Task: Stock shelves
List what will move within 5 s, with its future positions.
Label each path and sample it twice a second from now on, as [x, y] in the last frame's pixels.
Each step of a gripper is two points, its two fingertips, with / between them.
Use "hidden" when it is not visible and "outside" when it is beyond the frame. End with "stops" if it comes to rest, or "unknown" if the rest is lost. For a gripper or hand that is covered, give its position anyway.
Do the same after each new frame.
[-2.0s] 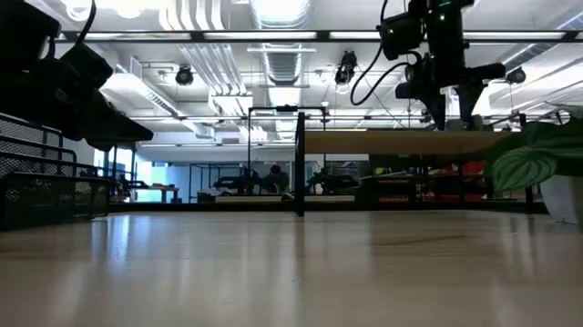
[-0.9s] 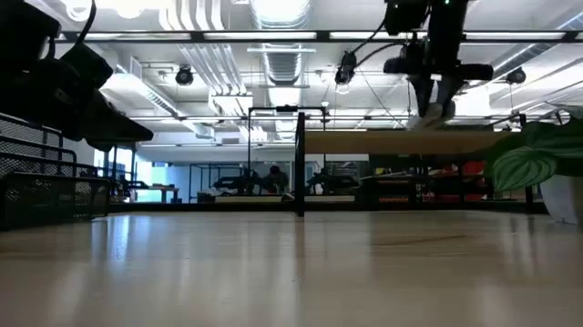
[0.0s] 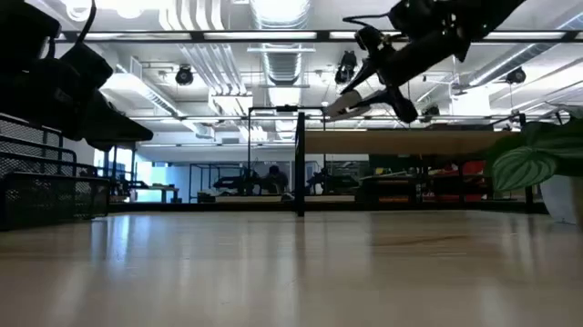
grey stapler: [346, 106] [340, 108] [335, 98] [331, 103] [326, 108] [325, 110] [326, 109] [324, 108] [322, 107] [323, 104] [327, 100]
right gripper: [341, 94]/[351, 108] [334, 94]/[344, 110] [326, 84]/[336, 100] [320, 88]/[330, 104] [314, 93]/[323, 107] [312, 94]/[321, 109] [313, 93]/[322, 108] [311, 89]/[321, 106] [309, 85]/[320, 104] [309, 81]/[320, 102] [313, 78]/[326, 98]

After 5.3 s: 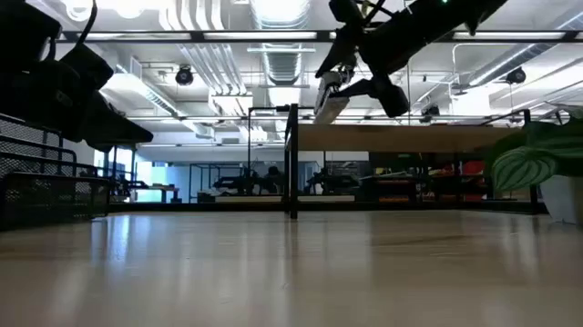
grey stapler: [330, 98] [341, 109] [347, 111] [350, 111] [350, 111] [350, 111] [350, 111] [350, 111] [351, 111] [361, 112] [386, 112]
right gripper: [316, 76]/[329, 95] [332, 94]/[351, 111] [343, 97]/[363, 114] [350, 85]/[369, 100] [351, 69]/[368, 80] [349, 82]/[364, 88] [344, 98]/[365, 104] [338, 109]/[365, 114] [338, 114]/[361, 115] [352, 118]/[366, 115] [376, 118]/[391, 114]

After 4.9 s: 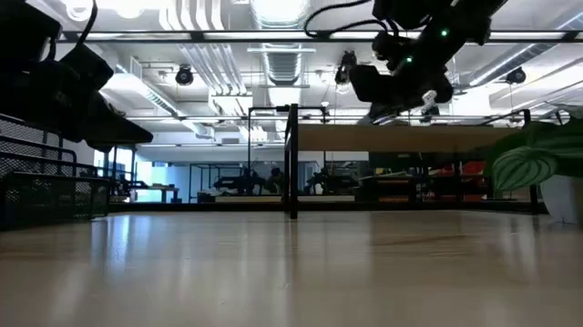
grey stapler: [379, 112] [414, 111] [436, 112] [437, 114] stops
right gripper: [369, 117]/[383, 114] [405, 119]/[419, 114] [426, 120]/[441, 114] [426, 122]/[443, 115] [426, 120]/[442, 115] [423, 120]/[439, 114] [416, 112]/[429, 108] [404, 105]/[414, 105] [390, 114]/[394, 115] [403, 119]/[408, 120] [416, 124]/[421, 124]

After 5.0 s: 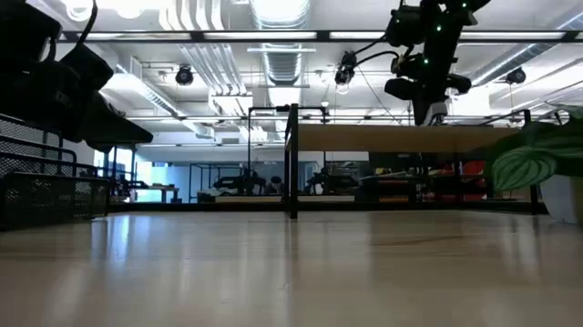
right gripper: [416, 124]/[421, 124] [425, 107]/[430, 108] [440, 87]/[445, 89] [447, 105]/[453, 106] [436, 109]/[442, 109] [380, 72]/[384, 74] [310, 87]/[314, 90] [285, 109]/[289, 111] [290, 111]/[294, 113] [301, 106]/[305, 108] [319, 98]/[324, 101]

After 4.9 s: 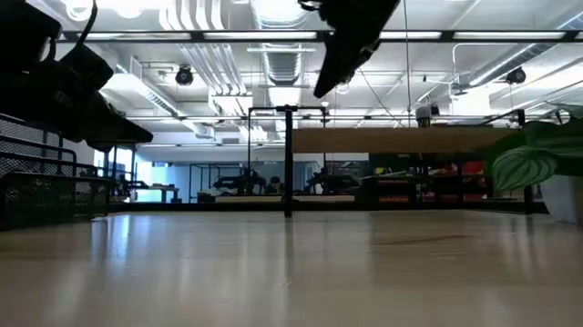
left gripper: [151, 140]/[152, 135] [151, 140]/[152, 135] [152, 138]/[153, 134] [152, 138]/[153, 133] [153, 142]/[154, 137] [154, 133]/[155, 129] [145, 114]/[147, 110] [110, 85]/[113, 81] [135, 20]/[138, 17] [226, 4]/[230, 1] [284, 60]/[286, 55]
right gripper: [314, 95]/[319, 98] [337, 111]/[343, 114] [352, 133]/[358, 138] [348, 155]/[355, 160] [301, 157]/[307, 162] [287, 153]/[291, 158] [284, 146]/[290, 153] [280, 124]/[286, 131] [352, 107]/[359, 111] [506, 112]/[514, 114] outside

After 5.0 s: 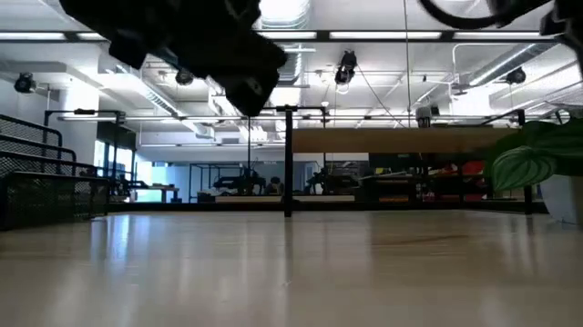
left gripper: [284, 60]/[286, 55] [290, 115]/[291, 110] [295, 112]/[296, 107] [295, 112]/[296, 107] [295, 112]/[296, 107] [293, 116]/[294, 111] [286, 126]/[288, 122] [280, 137]/[282, 132] [286, 116]/[287, 112] [304, 57]/[304, 52] [322, 56]/[323, 50]
right gripper: outside outside outside outside outside outside outside [578, 148]/[581, 151] [577, 148]/[581, 151] [569, 150]/[579, 152] [558, 153]/[571, 153]

